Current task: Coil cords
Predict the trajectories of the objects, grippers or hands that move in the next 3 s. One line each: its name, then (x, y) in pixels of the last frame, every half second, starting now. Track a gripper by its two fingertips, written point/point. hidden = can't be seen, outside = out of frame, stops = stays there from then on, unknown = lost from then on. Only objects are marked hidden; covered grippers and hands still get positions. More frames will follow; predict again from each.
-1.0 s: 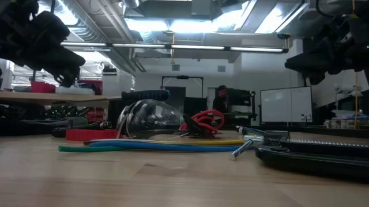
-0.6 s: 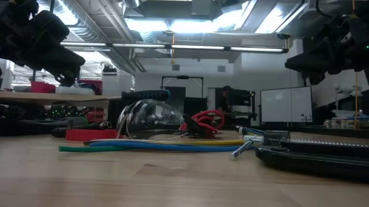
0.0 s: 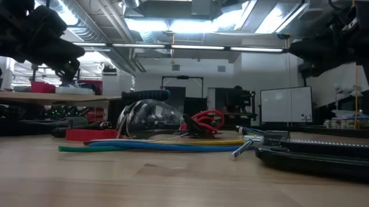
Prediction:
robot's left gripper: (83, 56)/(83, 56) (82, 39)/(82, 38) stops

